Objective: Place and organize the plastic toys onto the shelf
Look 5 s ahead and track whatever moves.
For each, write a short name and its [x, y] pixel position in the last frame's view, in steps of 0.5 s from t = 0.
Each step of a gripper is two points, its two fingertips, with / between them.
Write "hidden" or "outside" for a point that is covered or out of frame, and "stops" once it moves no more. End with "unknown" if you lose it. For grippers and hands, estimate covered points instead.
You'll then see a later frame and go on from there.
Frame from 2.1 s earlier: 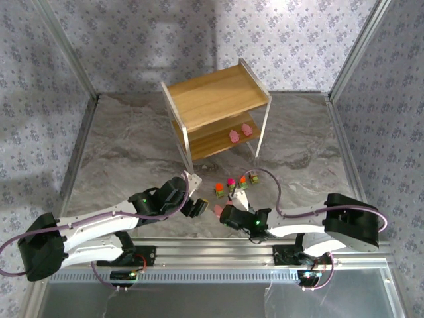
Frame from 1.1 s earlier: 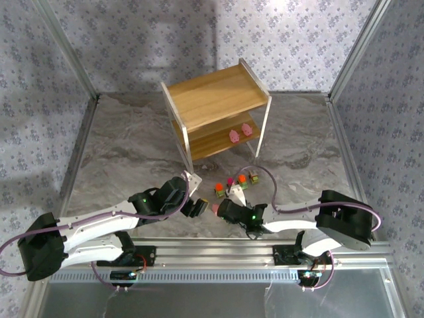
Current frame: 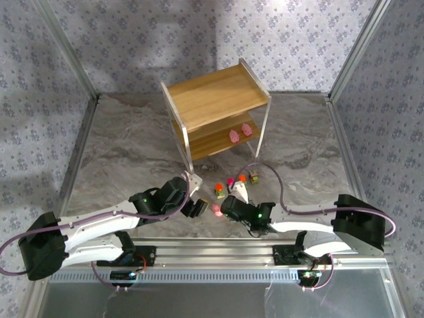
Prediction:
robot's right gripper: [230, 204]/[236, 202] [228, 190]/[234, 188] [229, 170]/[235, 169] [230, 154]/[236, 153] [224, 148]/[230, 147] [221, 144]/[227, 143] [219, 143]/[225, 142] stops

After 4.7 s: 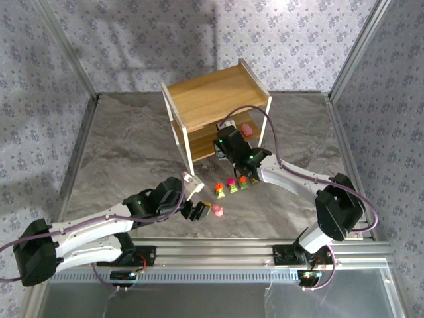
robot's left gripper: [195, 191]/[209, 205] [194, 190]/[209, 204] [194, 190]/[208, 204] [194, 190]/[208, 204] [194, 190]/[208, 204] [193, 189]/[207, 203] [190, 188]/[205, 201] [186, 187]/[202, 199] stops
robot's right gripper: [219, 141]/[226, 139] [218, 141]/[226, 139] [217, 141]/[226, 139] [216, 142]/[226, 139] [216, 141]/[226, 139] [218, 143]/[228, 140] [222, 148]/[233, 145] [224, 160]/[236, 157] [222, 182]/[234, 178] [220, 198]/[233, 192] [218, 203]/[232, 197]

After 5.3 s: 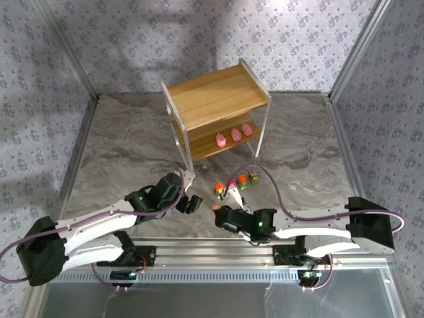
robot's right gripper: [219, 208]/[233, 202] [217, 212]/[232, 206] [215, 215]/[230, 208] [213, 216]/[230, 210] [210, 216]/[226, 209] [211, 214]/[223, 209] [212, 214]/[222, 209] [212, 213]/[223, 209] [213, 213]/[223, 209] [216, 212]/[222, 209] [219, 210]/[225, 208]

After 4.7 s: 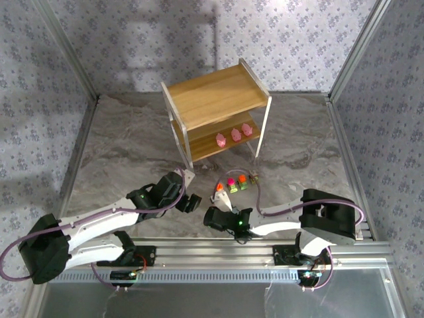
robot's right gripper: [216, 212]/[223, 209] [219, 207]/[225, 205] [220, 190]/[226, 187] [215, 174]/[221, 172] [211, 163]/[218, 161] [206, 153]/[213, 151] [203, 150]/[210, 149] [203, 149]/[209, 147] stops

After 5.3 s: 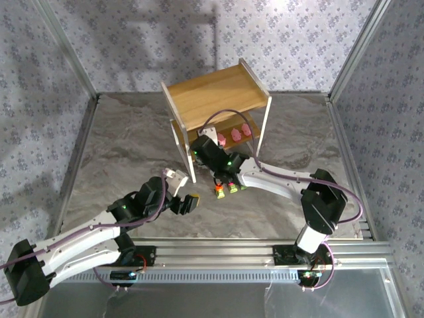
robot's left gripper: [181, 185]/[197, 196] [181, 185]/[197, 196] [182, 186]/[198, 197] [185, 189]/[201, 202] [188, 190]/[203, 203] stops
robot's right gripper: [199, 148]/[209, 146] [202, 149]/[213, 147] [212, 160]/[223, 157] [231, 171]/[243, 168] [240, 177]/[261, 172] [251, 176]/[275, 173] [258, 178]/[282, 176] [258, 181]/[280, 182] [257, 185]/[275, 187] [253, 179]/[267, 179] [253, 175]/[263, 175]

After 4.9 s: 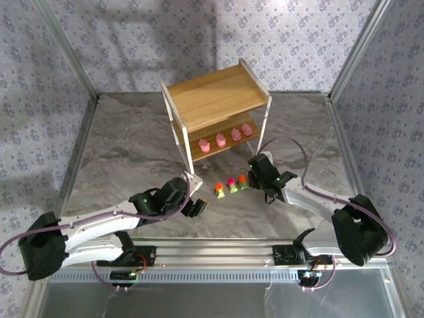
robot's left gripper: [188, 188]/[204, 201] [188, 188]/[204, 201] [188, 188]/[204, 201] [188, 188]/[204, 201] [188, 188]/[204, 201] [188, 188]/[204, 200] [188, 188]/[204, 200] [188, 187]/[204, 200] [185, 184]/[201, 196] stops
robot's right gripper: [254, 176]/[265, 175] [250, 174]/[260, 173] [250, 174]/[259, 173] [250, 174]/[258, 174] [250, 175]/[258, 174] [251, 174]/[257, 174] [251, 173]/[256, 173] [252, 172]/[257, 172] [254, 168]/[259, 167] [251, 155]/[257, 154] [252, 141]/[258, 140]

